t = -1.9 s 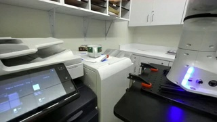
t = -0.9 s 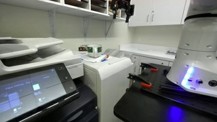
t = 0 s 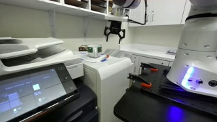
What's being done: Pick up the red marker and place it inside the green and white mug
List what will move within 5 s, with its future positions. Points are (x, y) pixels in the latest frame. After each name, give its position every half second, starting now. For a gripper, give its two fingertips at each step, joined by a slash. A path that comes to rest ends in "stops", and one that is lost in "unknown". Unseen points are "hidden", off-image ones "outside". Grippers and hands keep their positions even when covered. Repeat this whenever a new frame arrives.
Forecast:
gripper: (119, 44)/(108, 42) (117, 51)/(107, 49) (113, 56)/(103, 55) (111, 57)/(107, 56) (109, 56)/(108, 56) (109, 55)/(108, 55) (114, 54)/(106, 54) (114, 53)/(103, 52) (113, 54)/(103, 54) (114, 55)/(103, 54) (112, 57)/(103, 56)

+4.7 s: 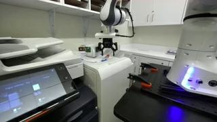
red-capped marker: (106, 58) (105, 57) (105, 57) (100, 52) (95, 46) (92, 42) (82, 41) (70, 42) (73, 42) (78, 34) (83, 29)
gripper: (113, 56)/(103, 55) (111, 57)/(103, 57) (108, 57)/(105, 57) (107, 49)/(104, 48) (99, 42)/(97, 41) (90, 39)/(87, 39) (83, 38)/(80, 37) (67, 41)/(63, 40) (67, 40)/(65, 39) (76, 31)/(75, 30) (80, 25)/(79, 24)

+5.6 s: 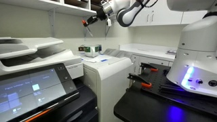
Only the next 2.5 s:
red-capped marker: (87, 28) (88, 35) (90, 42) (90, 48) stops
gripper: (85, 25)/(84, 25) (85, 33)/(85, 33) (88, 39)/(87, 39) (89, 40)/(85, 40) (93, 33)/(86, 32) (99, 38)/(91, 39)

